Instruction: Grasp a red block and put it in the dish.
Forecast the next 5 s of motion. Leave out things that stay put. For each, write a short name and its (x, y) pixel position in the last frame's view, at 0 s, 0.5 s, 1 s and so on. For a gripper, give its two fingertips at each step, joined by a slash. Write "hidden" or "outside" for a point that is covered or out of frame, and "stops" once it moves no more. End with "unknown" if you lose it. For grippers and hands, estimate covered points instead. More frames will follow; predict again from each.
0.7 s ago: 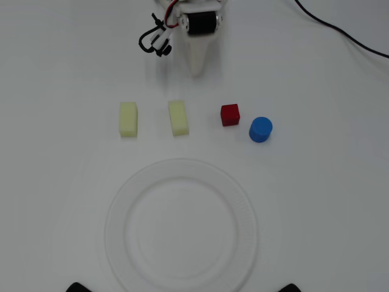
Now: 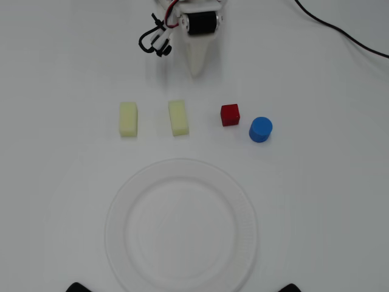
red cube block: (230, 115) (230, 115) (230, 115) (230, 115) (230, 115) (229, 114) (223, 115) (202, 132) (186, 173) (186, 193) (191, 196)
white robot gripper: (196, 77)/(194, 74) (216, 94)/(213, 87) (236, 111)/(231, 99) (249, 127)/(241, 109) (235, 135)/(226, 109) (232, 130)/(225, 109) (225, 125)/(220, 112) (205, 141)/(196, 125) (189, 182)/(181, 165) (189, 204)/(181, 186) (194, 201)/(183, 181)

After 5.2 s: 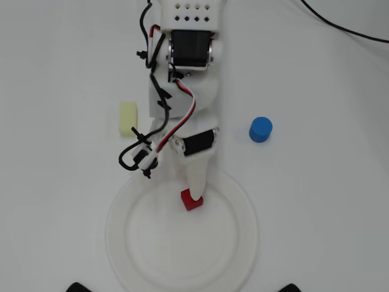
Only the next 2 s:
white robot gripper: (196, 200)/(182, 179) (196, 121)/(172, 97) (200, 80)/(181, 67) (217, 92)/(198, 77) (205, 87)/(203, 82)

